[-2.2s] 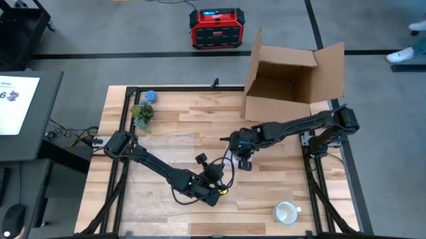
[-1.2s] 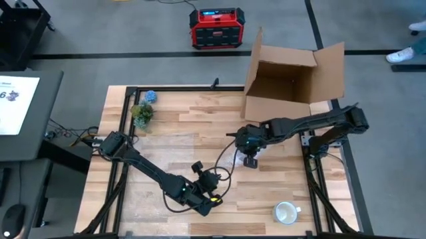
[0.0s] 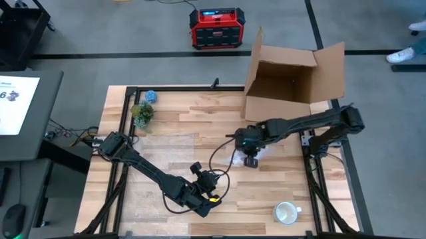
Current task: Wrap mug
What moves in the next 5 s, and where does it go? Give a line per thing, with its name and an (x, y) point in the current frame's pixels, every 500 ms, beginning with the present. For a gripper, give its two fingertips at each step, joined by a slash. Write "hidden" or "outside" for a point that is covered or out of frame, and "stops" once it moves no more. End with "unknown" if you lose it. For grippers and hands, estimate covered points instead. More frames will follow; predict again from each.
bubble-wrapped red mug: (249, 151) (248, 152) (248, 153) (248, 155) (248, 158) (249, 160) (248, 167) (265, 120) (278, 83) (260, 86) (251, 89)
open cardboard box: (288, 81) (288, 81) (288, 81) (288, 81) (288, 81) (288, 81) (288, 81) (288, 81) (287, 81) (274, 80) (269, 81)
right gripper: (241, 146)/(242, 153) (239, 149)/(240, 156) (241, 149)/(242, 157) (238, 158)/(240, 164) (235, 171)/(237, 173) (237, 173)/(239, 176) (257, 172)/(259, 177) (262, 119)/(265, 123) (262, 77)/(264, 81) (247, 78)/(249, 83) (241, 79)/(243, 86)

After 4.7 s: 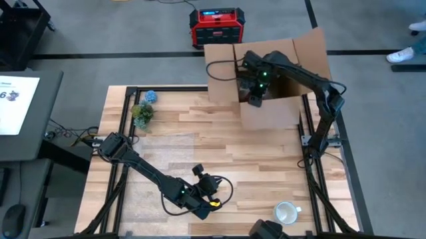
clear bubble wrap sheet: (160, 184) (160, 184) (160, 184) (160, 184) (160, 184) (160, 184) (197, 163) (203, 161) (208, 160) (208, 164) (209, 167)
left gripper: (219, 177)/(222, 180) (219, 177)/(222, 180) (219, 177)/(222, 180) (222, 181)/(224, 184) (202, 206)/(203, 215) (186, 208)/(187, 211) (214, 167)/(215, 170) (206, 159)/(208, 161) (199, 153)/(201, 156) (193, 160)/(196, 163) (187, 167)/(190, 171)
right gripper: (242, 79)/(244, 84) (241, 78)/(243, 88) (247, 68)/(246, 79) (268, 73)/(268, 84) (278, 169)/(282, 187) (270, 212)/(276, 228) (271, 214)/(275, 227) (249, 198)/(252, 206) (236, 186)/(238, 190) (259, 191)/(265, 198) (282, 197)/(291, 206)

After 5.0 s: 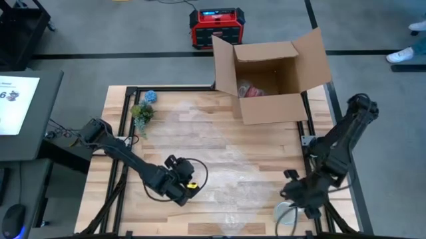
clear bubble wrap sheet: (209, 167) (212, 168) (215, 169) (218, 170) (219, 171) (219, 171) (220, 171) (221, 172) stops
light blue mug: (286, 213) (271, 201) (256, 190) (241, 179) (232, 171) (231, 166) (230, 167) (228, 170) (226, 172) stops
left gripper: (187, 167)/(190, 171) (193, 170)/(197, 173) (199, 173)/(203, 176) (201, 177)/(205, 180) (188, 182)/(192, 185) (183, 179)/(186, 182) (183, 179)/(186, 182) (183, 179)/(186, 182) (183, 179)/(186, 182) (183, 179)/(186, 182) (172, 168)/(179, 173)
right gripper: (282, 197)/(291, 206) (267, 187)/(273, 194) (251, 178)/(255, 182) (237, 168)/(239, 171) (229, 161)/(231, 164) (226, 157)/(228, 159) (225, 158)/(227, 160) (224, 160)/(226, 162) (222, 162)/(225, 164) (222, 157)/(224, 165) (234, 157)/(237, 170)

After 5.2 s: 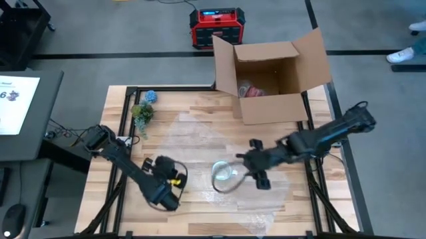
clear bubble wrap sheet: (222, 174) (222, 174) (222, 174) (226, 175) (231, 178) (232, 182) (233, 186) (233, 187) (232, 187) stops
light blue mug: (222, 171) (222, 171) (222, 171) (222, 171) (222, 173) (222, 180) (224, 187) (224, 189) (225, 190) stops
left gripper: (164, 161)/(174, 167) (158, 140)/(164, 151) (161, 143)/(165, 149) (176, 140)/(178, 143) (186, 136)/(189, 139) stops
right gripper: (242, 160)/(246, 175) (256, 180)/(262, 193) (252, 181)/(255, 193) (242, 177)/(244, 187) (237, 173)/(236, 182) (234, 176)/(234, 181) (237, 181)/(237, 185) (239, 185)/(239, 188) (239, 186)/(239, 190) (237, 187)/(238, 191) (236, 188)/(237, 192)

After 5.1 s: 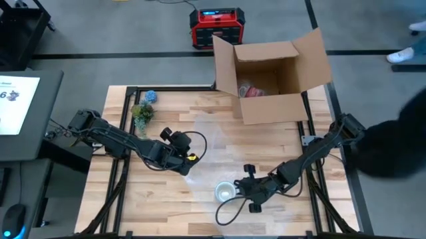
clear bubble wrap sheet: (230, 185) (228, 177) (226, 170) (226, 167) (229, 169) (232, 175) (234, 181) stops
light blue mug: (226, 192) (224, 184) (222, 177) (221, 171) (220, 166) stops
left gripper: (186, 137)/(189, 140) (185, 131)/(188, 133) (184, 124)/(187, 126) (187, 124)/(189, 125) (194, 133)/(196, 134) (204, 151)/(205, 153) (214, 173)/(215, 177) (219, 180)/(219, 188) (217, 181)/(218, 191) (210, 185)/(212, 194) (207, 189)/(209, 198)
right gripper: (236, 188)/(236, 193) (234, 181)/(234, 186) (232, 175)/(232, 179) (230, 169)/(230, 174) (229, 165)/(229, 170) (231, 160)/(230, 169) (245, 172)/(247, 185) (248, 179)/(251, 193) (239, 173)/(240, 186) (234, 161)/(235, 173) (241, 166)/(244, 179)

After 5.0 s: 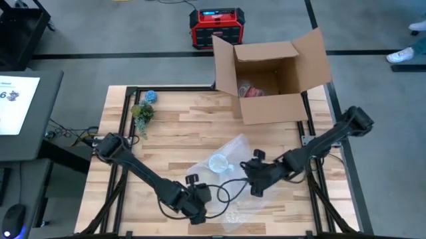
left gripper: (207, 189)/(209, 198) (197, 190)/(200, 196) (189, 192)/(193, 196) (191, 195)/(194, 199) (195, 201)/(197, 204) (204, 203)/(205, 206) (214, 196)/(216, 198) (216, 184)/(217, 186) (215, 181)/(217, 183) (215, 178)/(217, 180) (215, 175)/(217, 177)
right gripper: (241, 166)/(244, 179) (224, 162)/(226, 170) (212, 159)/(213, 164) (219, 160)/(220, 165) (215, 161)/(216, 165) (217, 159)/(218, 163) (220, 159)/(221, 164) (226, 158)/(227, 163) (227, 161)/(228, 164) (229, 163)/(229, 166) (230, 166)/(230, 168)

